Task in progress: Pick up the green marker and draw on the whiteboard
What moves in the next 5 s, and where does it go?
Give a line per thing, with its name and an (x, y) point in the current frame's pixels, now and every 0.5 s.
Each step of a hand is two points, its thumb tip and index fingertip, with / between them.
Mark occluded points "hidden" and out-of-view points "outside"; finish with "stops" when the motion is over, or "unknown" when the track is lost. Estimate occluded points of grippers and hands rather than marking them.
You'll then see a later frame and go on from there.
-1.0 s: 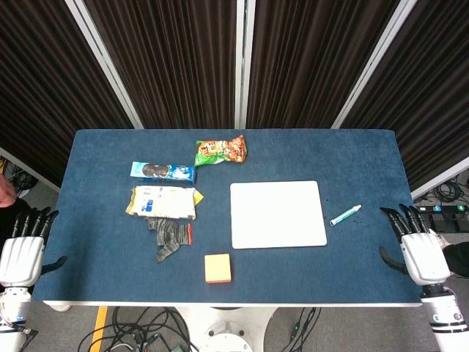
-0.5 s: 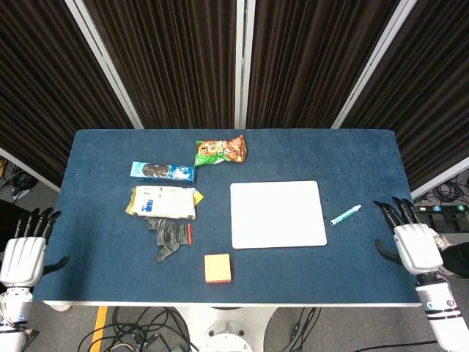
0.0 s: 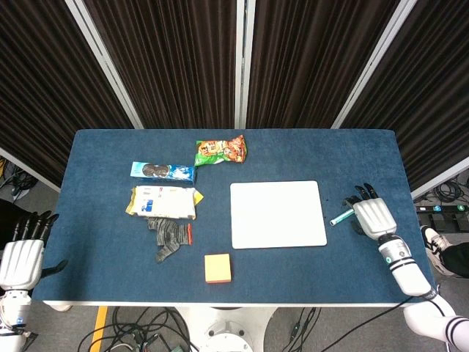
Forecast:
green marker: (345, 215) (345, 215) (345, 215) (344, 213) (328, 207) (295, 202) (273, 201) (267, 203) (263, 210) (259, 212) (261, 218)
right robot hand: (352, 221)/(345, 201) (339, 221)/(333, 208) (339, 221)/(333, 208) (337, 218)/(330, 206) (322, 211)/(317, 200) (292, 204)/(290, 195) (272, 202)/(271, 192) (266, 203)/(265, 194) (263, 212)/(261, 202) (259, 214)/(257, 205) (258, 219)/(255, 211)

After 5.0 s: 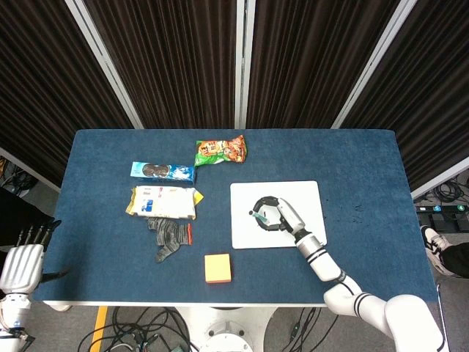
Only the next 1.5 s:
green marker: (261, 218) (287, 212) (322, 215) (343, 215)
right robot hand: (258, 219)/(255, 211) (283, 215)/(280, 208) (318, 221)/(312, 210) (336, 220)/(328, 208)

